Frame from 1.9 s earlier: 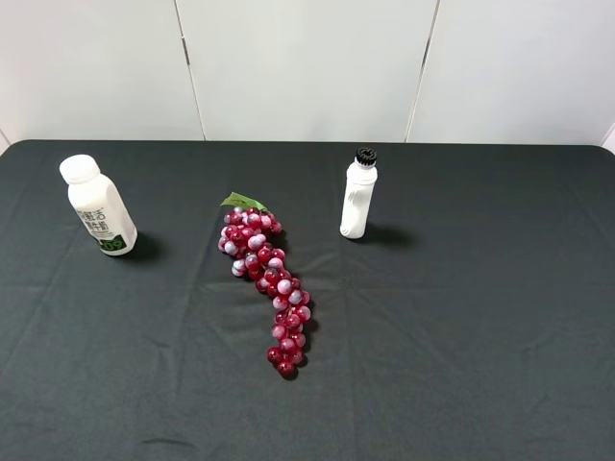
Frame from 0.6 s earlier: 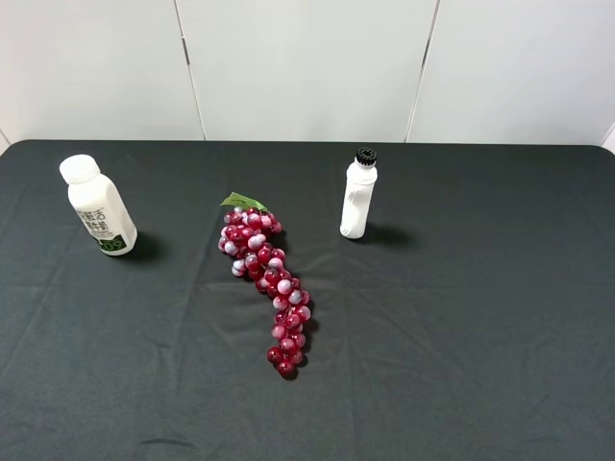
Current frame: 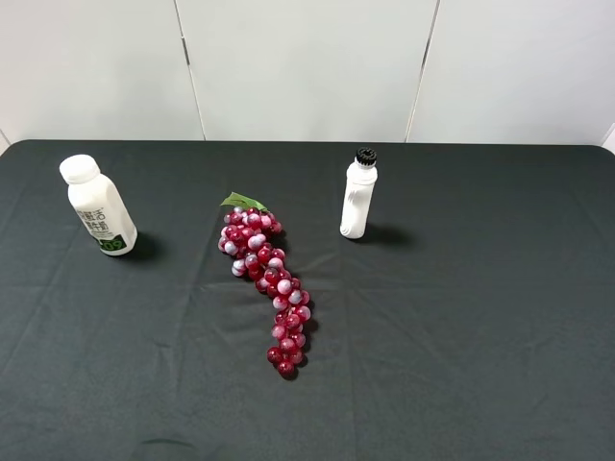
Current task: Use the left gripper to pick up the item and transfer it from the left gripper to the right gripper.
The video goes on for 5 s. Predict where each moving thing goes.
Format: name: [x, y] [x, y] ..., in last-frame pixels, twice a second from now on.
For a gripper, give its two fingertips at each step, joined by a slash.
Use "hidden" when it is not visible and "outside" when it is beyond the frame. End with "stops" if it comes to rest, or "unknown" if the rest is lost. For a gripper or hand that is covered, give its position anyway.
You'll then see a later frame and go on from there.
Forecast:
white milk bottle with green label: [101, 206] [101, 206] [101, 206] [101, 206] [101, 206] [101, 206] [102, 208] [97, 202] [90, 194] [119, 189] [212, 203]
left gripper: outside outside [0, 167]/[53, 161] [29, 188]/[104, 184] [53, 203]/[135, 201] [70, 208]/[134, 207] [80, 211]/[124, 210] [76, 203]/[116, 201] [67, 192]/[109, 189] [90, 182]/[134, 179] [180, 191]/[223, 190]

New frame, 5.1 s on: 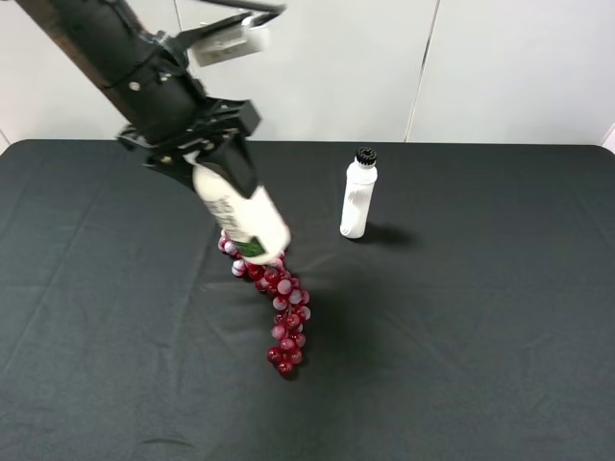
white milk bottle with green label: [239, 208] [326, 223] [365, 231] [368, 231] [368, 231] [368, 230] [368, 221] [369, 211] [374, 199] [377, 195] [378, 195]
left gripper: [207, 195]/[250, 195] [287, 211]/[333, 203] [322, 220]/[366, 205] [324, 219]/[368, 205] [324, 219]/[368, 205] [325, 218]/[368, 204] [329, 212]/[372, 196] [334, 205]/[378, 186] [341, 195]/[385, 171] [344, 193]/[388, 166] [344, 196]/[395, 159]
right gripper: outside outside outside [594, 271]/[606, 197] [517, 289]/[563, 210] [442, 296]/[489, 212] [397, 275]/[444, 197] [360, 250]/[408, 180] [350, 250]/[400, 178] [357, 237]/[392, 187] [359, 235]/[391, 190]

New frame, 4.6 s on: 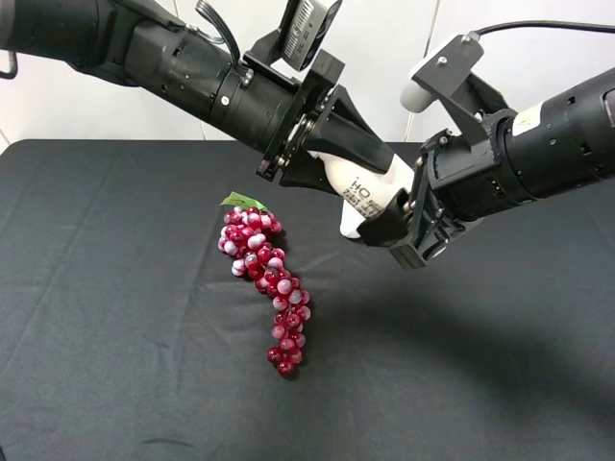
left gripper: [344, 193]/[388, 166] [344, 196]/[397, 157] [344, 199]/[405, 148] [340, 200]/[405, 137] [314, 187]/[363, 119] [243, 143]/[289, 88] [140, 93]/[194, 66] outside outside outside outside

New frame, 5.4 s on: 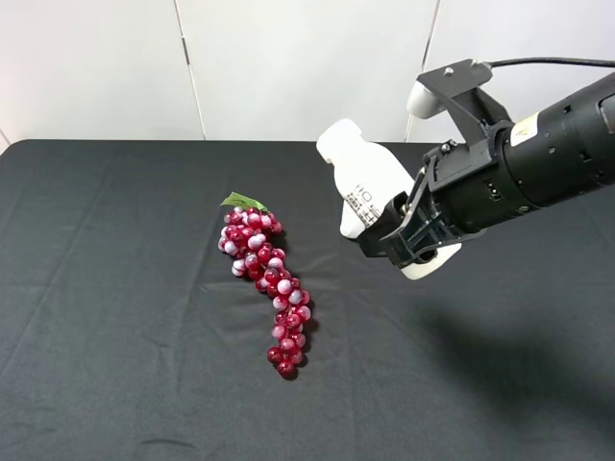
white milk bottle with green label: [388, 200] [439, 209] [465, 239] [462, 249] [456, 255] [453, 261] stops
right gripper: [358, 244]/[396, 205] [406, 247]/[439, 214] [435, 267]/[466, 241] [435, 276]/[465, 253] [429, 276]/[460, 253] [423, 275]/[456, 253] [419, 275]/[469, 245] [432, 249]/[474, 226] [476, 230]/[506, 209] outside outside

